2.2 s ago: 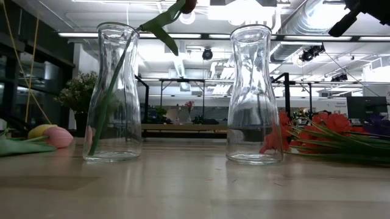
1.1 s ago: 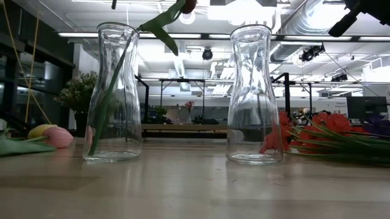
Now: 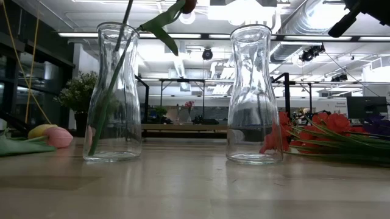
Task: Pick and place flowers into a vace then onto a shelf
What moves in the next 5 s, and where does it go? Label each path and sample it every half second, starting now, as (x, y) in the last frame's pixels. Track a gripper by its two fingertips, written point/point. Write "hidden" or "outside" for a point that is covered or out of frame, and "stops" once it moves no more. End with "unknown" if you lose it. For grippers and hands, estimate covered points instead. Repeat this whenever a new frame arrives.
clear glass vase: (113, 95) (112, 95) (106, 94) (105, 94) stops
dark red tulip: (128, 56) (126, 56) (121, 55) (119, 55) (120, 55) (107, 55) (107, 61) stops
long green-stemmed flower: (126, 18) (118, 35) (114, 44) (112, 50) (112, 56) (97, 59) (104, 62) stops
robot's left gripper: outside outside (138, 2)/outside (135, 10)/(140, 5) (129, 20)/(134, 15) (113, 11)/(117, 5) outside (62, 1)/outside outside outside outside

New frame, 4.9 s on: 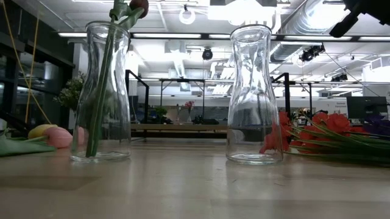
yellow tulip: (29, 137) (29, 137) (29, 137) (29, 137) (29, 137) (30, 137) (31, 137) (33, 137) (36, 109) (40, 72) (45, 38)

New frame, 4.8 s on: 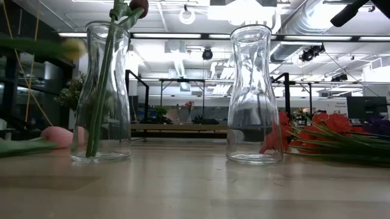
yellow tulip: (43, 48) (49, 24) (48, 11) (50, 4) hidden hidden hidden hidden hidden (116, 8) (118, 15)

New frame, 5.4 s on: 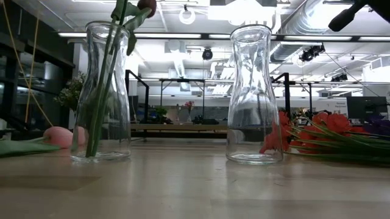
dark red tulip: (113, 63) (114, 63) (113, 63) (109, 60) stops
yellow tulip: (121, 21) (119, 24) (113, 27) (107, 36) (103, 41) stops

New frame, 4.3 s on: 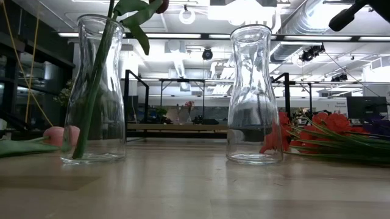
orange tulip: hidden hidden hidden hidden (7, 133) (7, 115) (7, 94) (11, 79) (27, 49) (31, 29) hidden

